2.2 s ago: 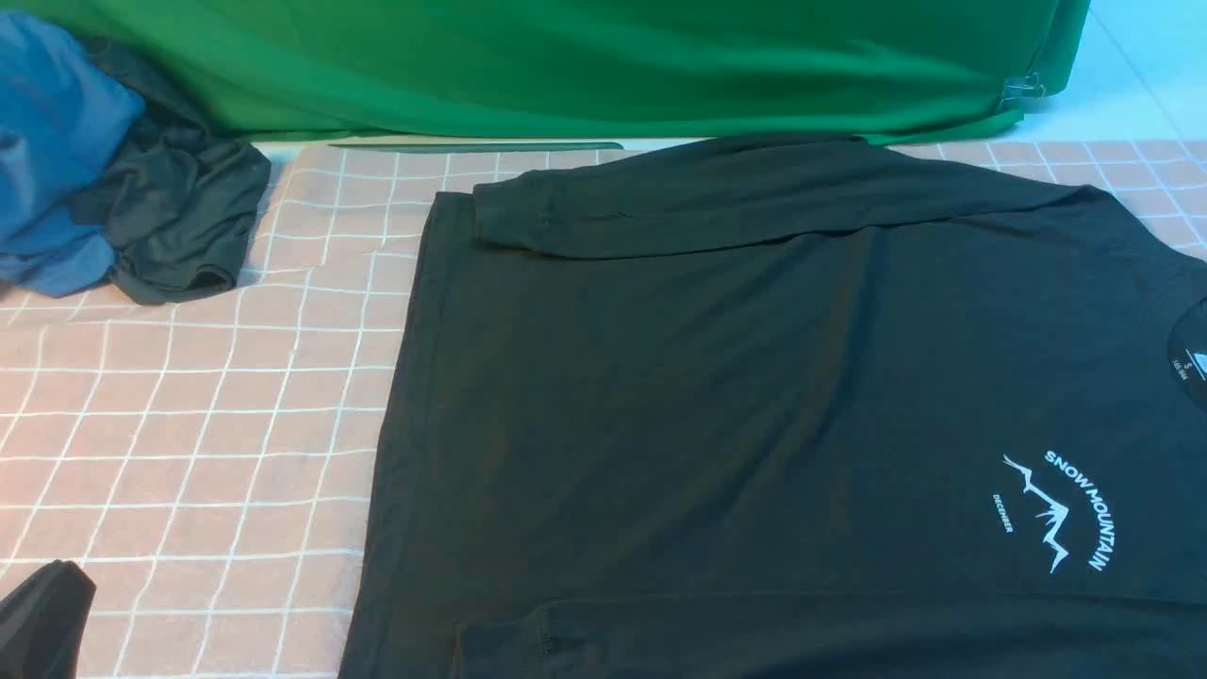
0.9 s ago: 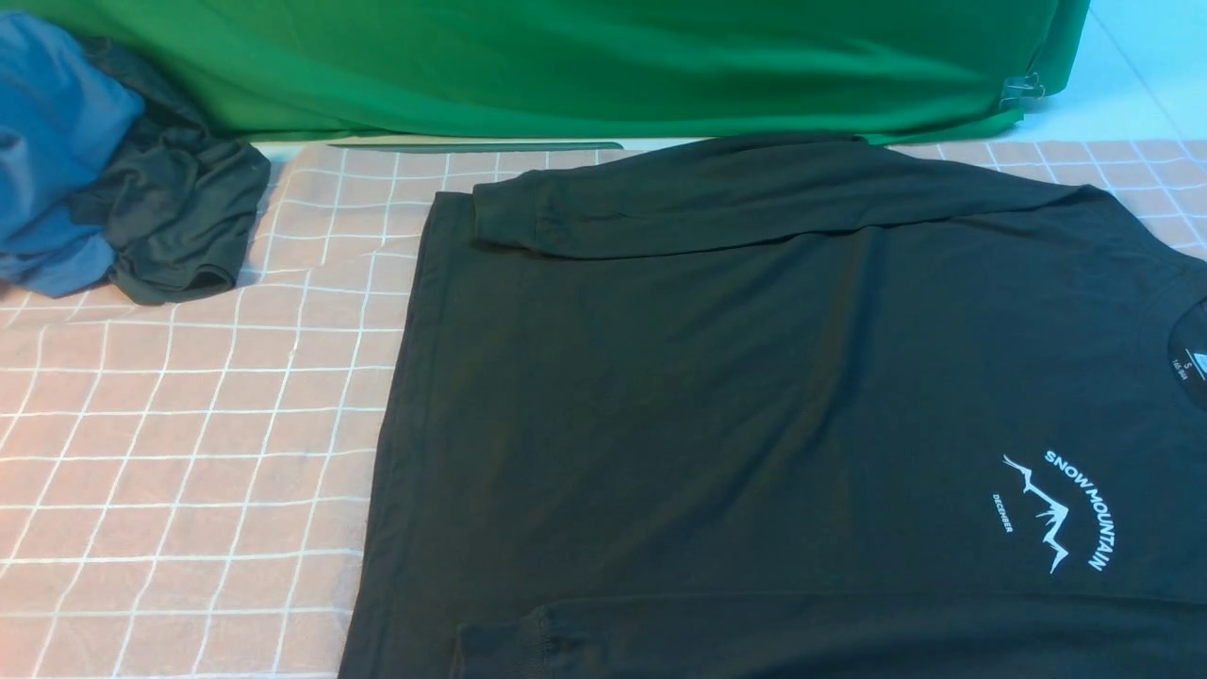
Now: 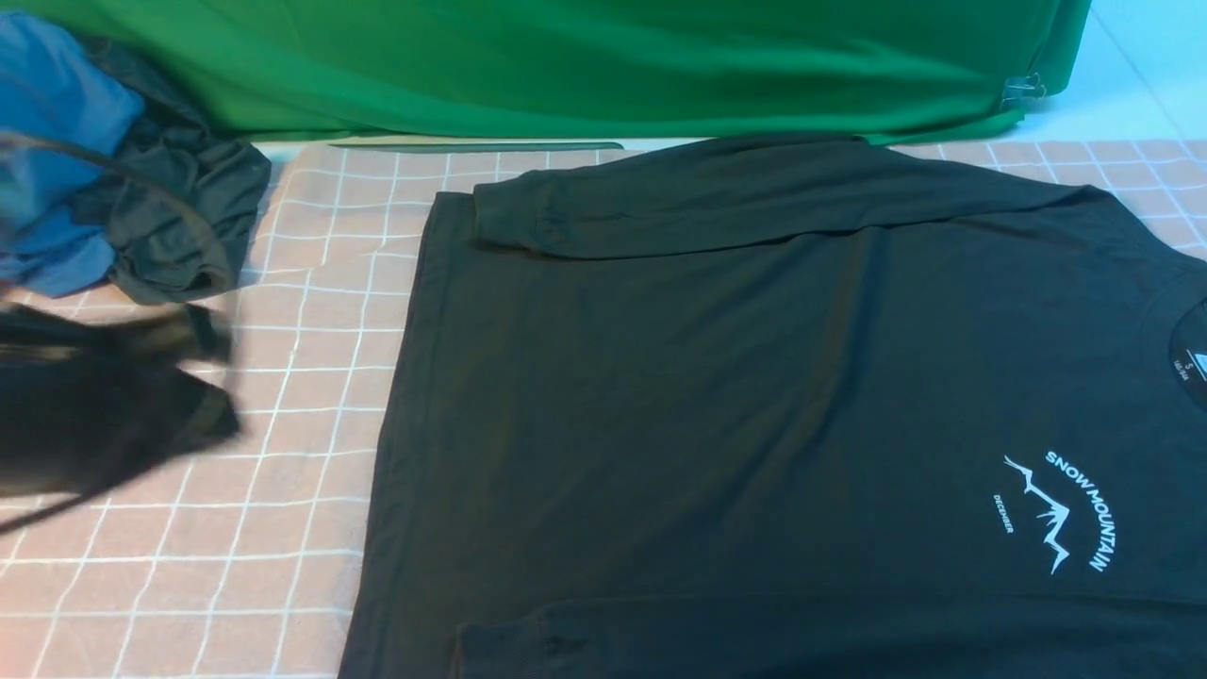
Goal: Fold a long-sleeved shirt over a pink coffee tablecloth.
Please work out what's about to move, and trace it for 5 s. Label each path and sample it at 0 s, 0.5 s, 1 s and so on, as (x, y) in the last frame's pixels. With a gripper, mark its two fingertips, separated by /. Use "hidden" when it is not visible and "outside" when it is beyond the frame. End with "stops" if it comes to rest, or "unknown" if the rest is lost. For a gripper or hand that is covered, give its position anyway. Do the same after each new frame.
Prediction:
robot's left gripper: (208, 412)/(210, 411) (436, 655)/(438, 654) (445, 633)/(513, 645) (487, 646)/(496, 649) (493, 489)/(501, 492) (456, 335)/(463, 337) (438, 303)/(445, 305) (448, 273)/(458, 277) (409, 324)/(457, 329) (456, 373)/(458, 373) (472, 383)/(474, 383)
robot's right gripper: outside outside (1202, 444)/outside (1189, 430)/(1197, 428) (1190, 404)/(1198, 402) (1189, 398)/(1200, 396) (1188, 398)/(1201, 396) (1163, 515)/(1176, 512) (1050, 644)/(1100, 629) (967, 614)/(1020, 600) (977, 610)/(985, 608)

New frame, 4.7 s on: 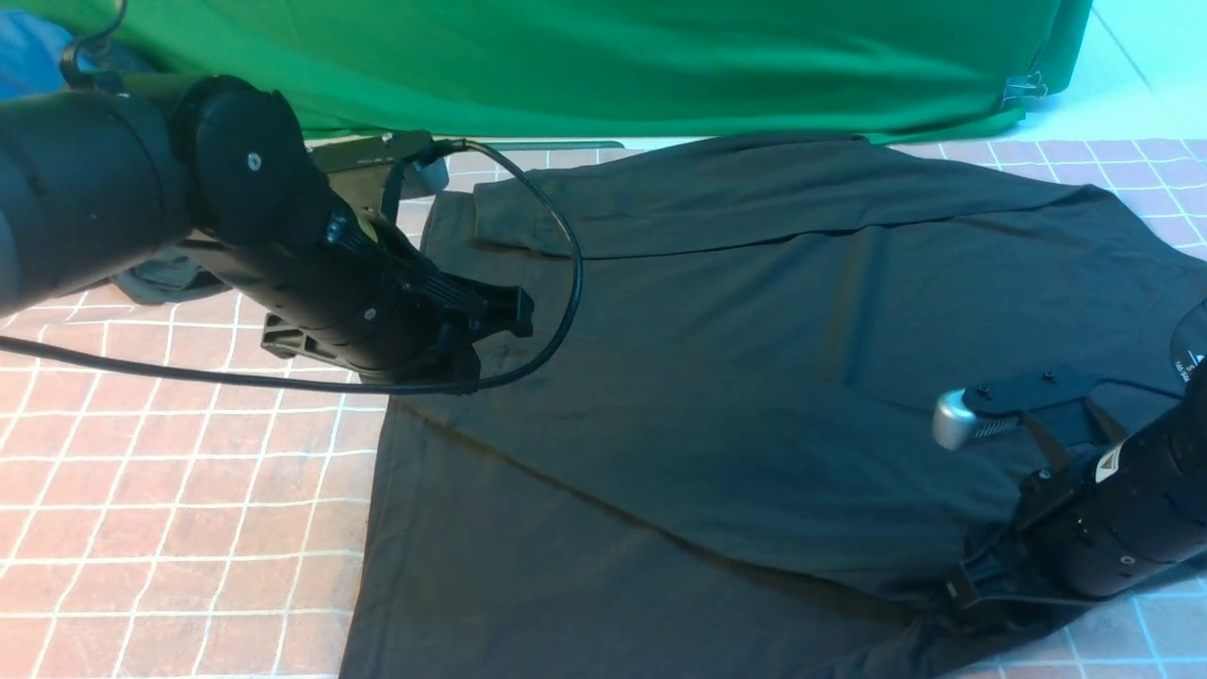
robot's left gripper: (466, 377)/(468, 376) (469, 393)/(471, 393) (468, 395)/(470, 395) (429, 239)/(431, 238) (462, 196)/(494, 188) (475, 232)/(526, 219) (496, 196)/(501, 195) (495, 190)/(501, 188) (453, 291)/(460, 290) (430, 370)/(437, 369) (413, 370)/(443, 368)
robot's right gripper: (956, 607)/(1009, 591) (993, 655)/(1000, 652) outside outside outside/(1107, 674) outside/(1104, 667) (1029, 673)/(1098, 654) (1027, 667)/(1096, 649) (1025, 664)/(1095, 646) (1019, 626)/(1088, 608) (1022, 619)/(1092, 602)

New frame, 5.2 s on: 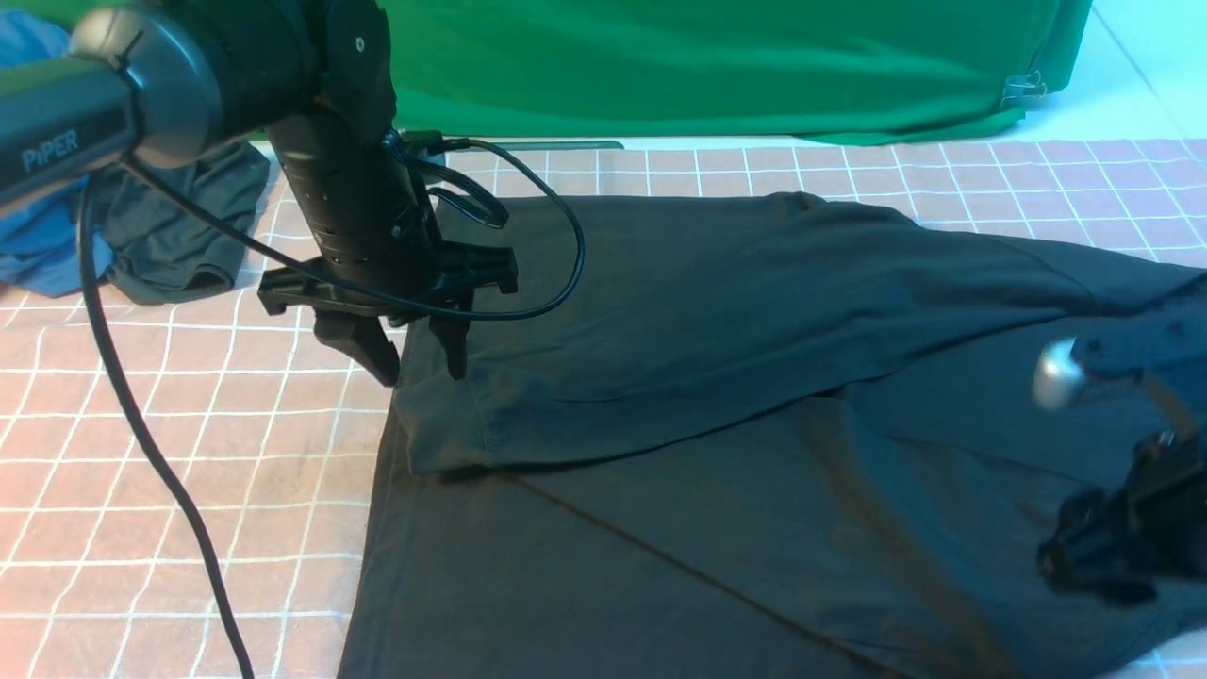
robot's left gripper: (398, 371)/(458, 367) (522, 389)/(526, 389) (531, 387)/(533, 387) (531, 389)/(533, 389) (532, 388)/(534, 388) (533, 386)/(535, 386) (534, 385)/(536, 385) (534, 385)/(536, 385) (534, 384)/(537, 384) (519, 385)/(521, 385) (395, 519)/(398, 519)
robot's right gripper: (1044, 578)/(1116, 559) outside (1034, 315)/(1082, 324) (857, 378)/(914, 346) (848, 386)/(903, 352) (868, 349)/(872, 347) (873, 337)/(887, 330) (861, 359)/(886, 346) (898, 348)/(902, 346) (889, 381)/(933, 360) (1044, 355)/(1049, 353)

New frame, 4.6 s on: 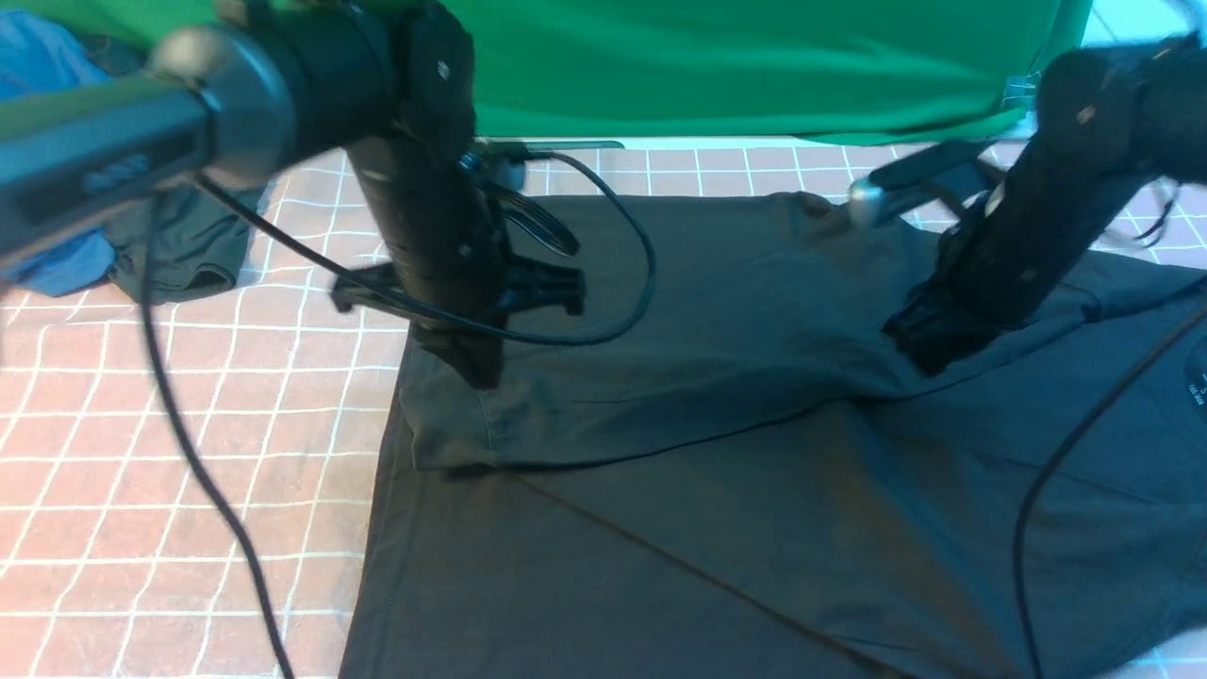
dark long-sleeved shirt: (788, 451) (788, 451) (788, 451) (783, 454) (773, 460) (766, 471) (766, 471) (764, 453) (762, 421) (759, 390) (758, 376)
robot's left gripper: (497, 378)/(499, 378) (360, 611)/(363, 610) outside outside outside outside outside (250, 623)/(256, 622) (256, 537)/(262, 535) (312, 325)/(317, 323) (331, 281)/(335, 279)
robot's right gripper: (910, 368)/(945, 351) (1054, 380)/(1059, 378) (1031, 387)/(1036, 384) (1029, 388)/(1034, 386) (1072, 430)/(1077, 428) (1127, 656)/(1175, 635) outside/(1143, 652) (1115, 646)/(1124, 642) (1115, 577)/(1123, 574) (1068, 411)/(1077, 408) (1007, 371)/(1038, 363)

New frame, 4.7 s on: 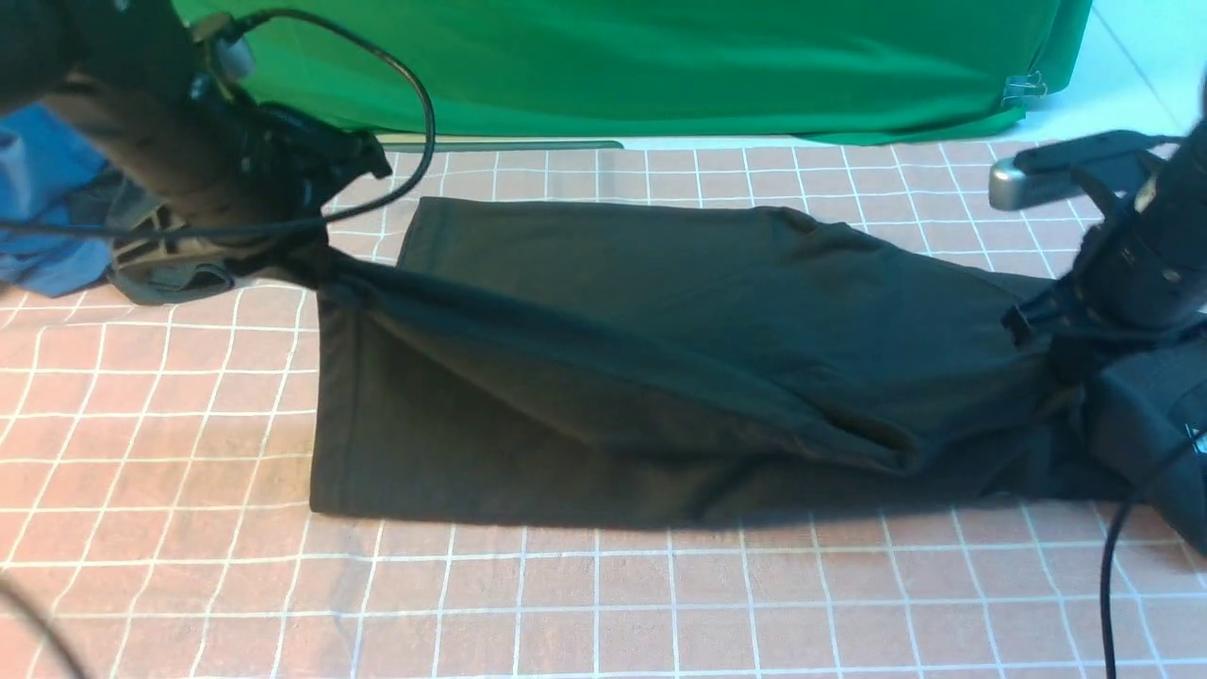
dark long-sleeved shirt: (758, 377) (758, 376) (758, 374) (758, 372) (762, 355) (766, 324) stops
robot's left gripper: (318, 274)/(323, 272) (339, 288)/(343, 286) (339, 289)/(343, 287) (340, 288)/(345, 286) (349, 207)/(353, 205) (381, 183)/(384, 181) (391, 148)/(395, 146) (373, 155)/(412, 129) (541, 323)/(542, 322) (544, 376)/(545, 376) (544, 377)/(546, 377)
robot's right gripper: (1056, 371)/(1064, 369) (992, 407)/(1057, 384) (896, 476)/(942, 422) (859, 396)/(882, 371) (860, 284)/(866, 277) (901, 219)/(907, 214) (862, 208)/(870, 203) (876, 175)/(914, 149) (1123, 307)/(1168, 301) (1077, 390)/(1143, 385) (1132, 309)/(1139, 308)

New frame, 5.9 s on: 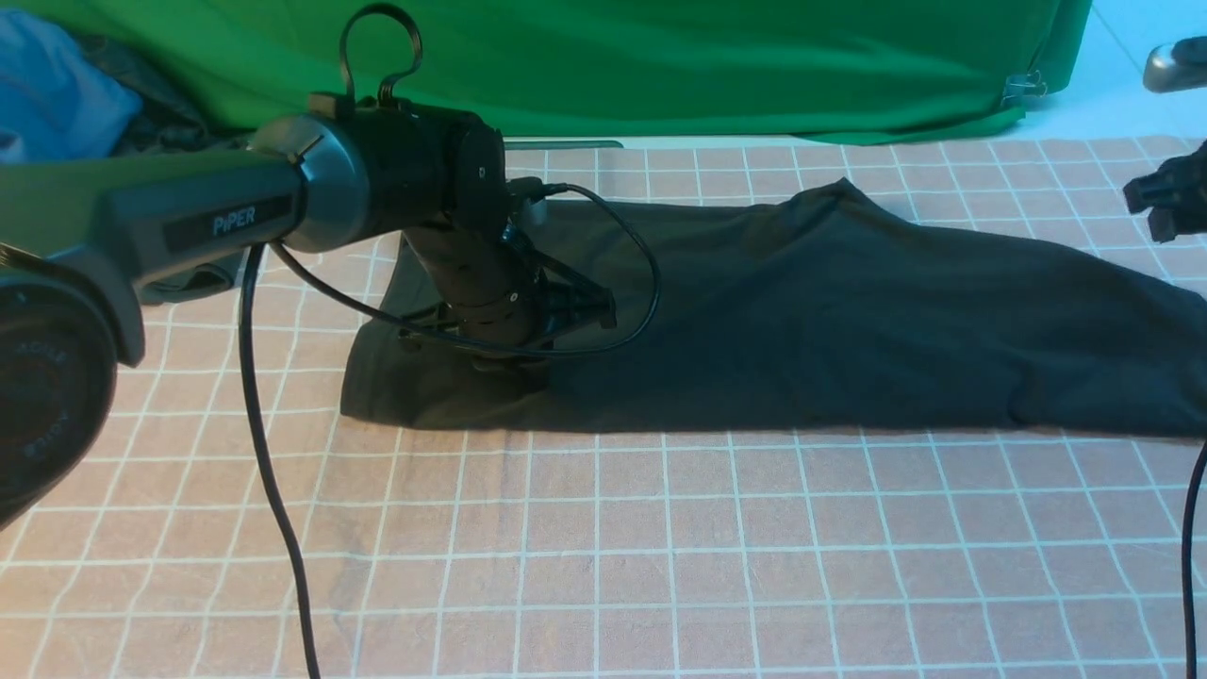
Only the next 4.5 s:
robot's left gripper: (542, 381)/(544, 381) (542, 390)/(543, 390) (529, 383)/(531, 383) (528, 384)/(530, 384) (514, 375)/(515, 375) (518, 304)/(520, 303) (503, 330)/(505, 330) (430, 216)/(432, 215) (423, 190)/(450, 177) (444, 216)/(468, 204)
robot's right gripper: (1155, 229)/outside outside outside outside outside (991, 163)/(995, 164) (826, 219)/(831, 218) (932, 100)/(940, 99) (1013, 66)/(1020, 64) (1013, 62)/(1021, 60)

